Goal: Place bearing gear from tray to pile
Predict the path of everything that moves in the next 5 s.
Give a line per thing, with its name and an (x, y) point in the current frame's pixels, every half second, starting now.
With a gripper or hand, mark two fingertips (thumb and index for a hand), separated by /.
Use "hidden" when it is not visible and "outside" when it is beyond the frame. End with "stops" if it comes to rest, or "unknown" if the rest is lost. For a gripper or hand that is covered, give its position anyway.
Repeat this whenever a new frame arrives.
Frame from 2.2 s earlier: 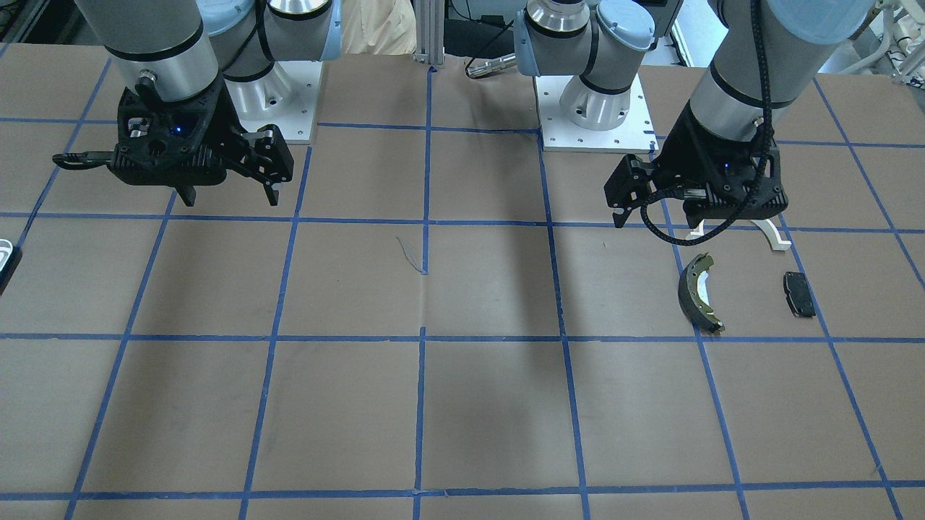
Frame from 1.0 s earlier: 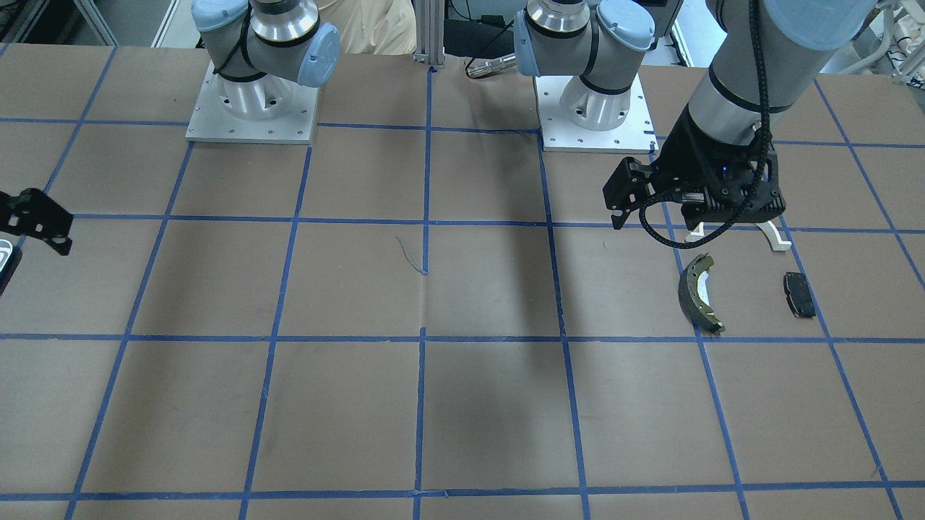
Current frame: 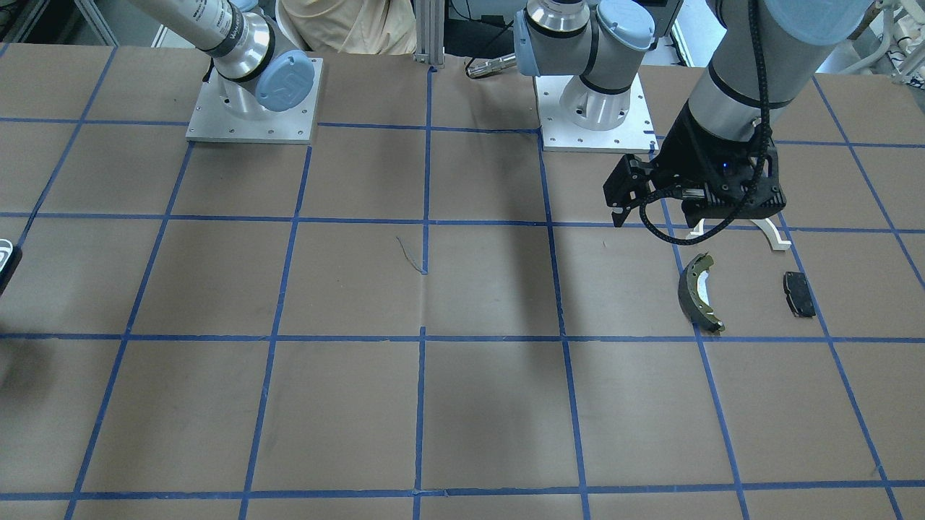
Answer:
robot's right gripper: outside outside outside outside outside outside outside (4, 345)/outside (169, 369)/(152, 370) (354, 342)/(339, 343) (460, 291)/(447, 292)

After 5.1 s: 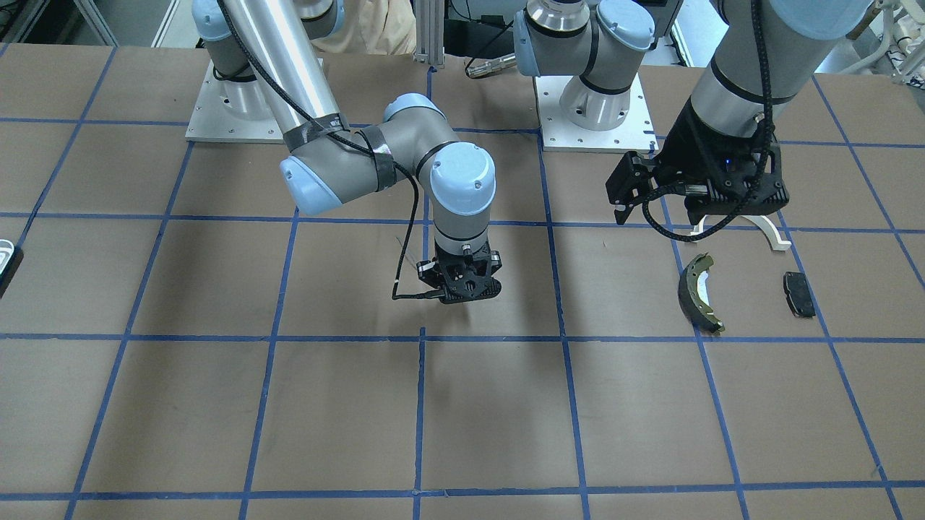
robot's left gripper: (687, 220)/(620, 220) (684, 227)/(619, 227) (642, 250)/(579, 250) (551, 278)/(493, 278) (509, 289)/(455, 290) (500, 297)/(452, 298) (491, 304)/(454, 304) (484, 302)/(449, 302) (473, 302)/(455, 302) (480, 310)/(467, 310) (589, 332)/(574, 332)
robot's right gripper: (464, 289)/(451, 291) (408, 312)/(359, 319) (164, 323)/(96, 330) (11, 285)/outside outside outside outside outside outside outside outside

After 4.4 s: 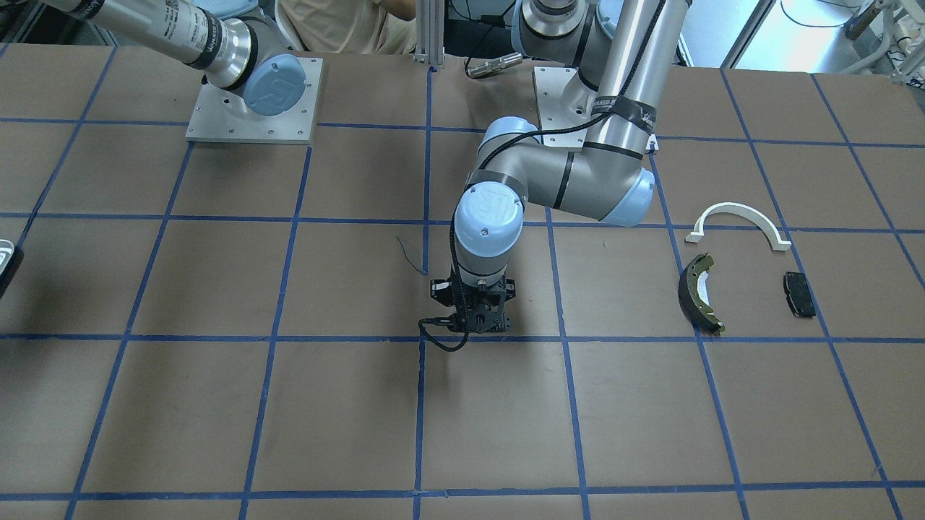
hand on the right: outside outside outside outside (465, 39)/(473, 48) (464, 39)/(470, 47) (462, 35)/(466, 43) (460, 26)/(463, 36) (466, 14)/(470, 24) (475, 6)/(482, 14) (483, 4)/(489, 9)
robot's left gripper: (475, 307)/(462, 307) (559, 330)/(545, 330) (718, 324)/(703, 325) (784, 308)/(770, 309) (783, 303)/(770, 303) (764, 300)/(751, 300) (747, 299)/(735, 299) (752, 298)/(729, 298) (785, 297)/(736, 297) (782, 309)/(726, 312) (646, 315)/(585, 308)
robot's right gripper: outside outside outside (47, 360)/(32, 370) (215, 381)/(199, 388) (396, 336)/(382, 341) (469, 297)/(457, 300) (465, 304)/(433, 311) (372, 313)/(307, 319) (295, 237)/(219, 241) (289, 182)/(212, 188)

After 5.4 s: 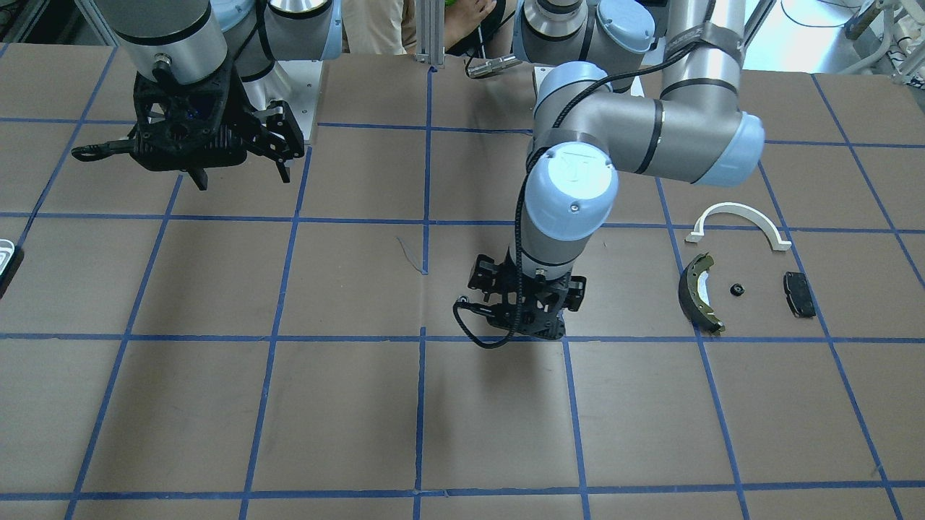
hand on the right: (488, 3)/(494, 6) outside outside outside outside outside outside outside outside (519, 9)/(525, 17) (519, 9)/(525, 17)
robot's left gripper: (549, 309)/(492, 296) (510, 306)/(460, 293) (493, 310)/(447, 297) (484, 311)/(445, 299) (475, 309)/(450, 302) (470, 307)/(455, 302) (473, 313)/(461, 309) (580, 339)/(565, 336) (757, 336)/(742, 334) (819, 300)/(806, 299) (789, 300)/(777, 300)
robot's right gripper: (285, 177)/(210, 183) (286, 181)/(212, 187) (267, 185)/(191, 187) (259, 185)/(183, 187) stops

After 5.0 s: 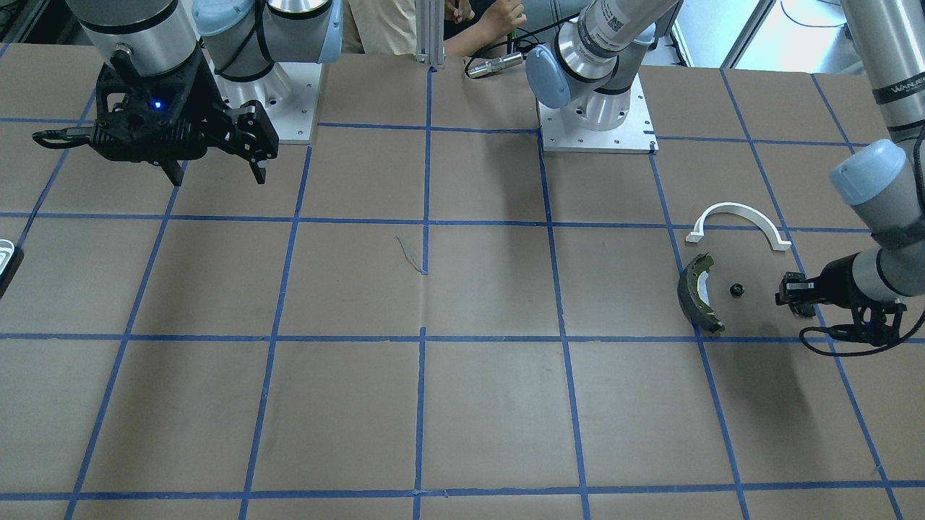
robot's left gripper: (791, 301)/(779, 300) (770, 294)/(759, 293) (763, 291)/(752, 290) (761, 291)/(750, 290) (760, 290)/(749, 289) (775, 290)/(747, 288) (818, 294)/(768, 293) (803, 294)/(735, 291) (685, 260)/(614, 259) (646, 223)/(580, 220) (653, 198)/(588, 193)

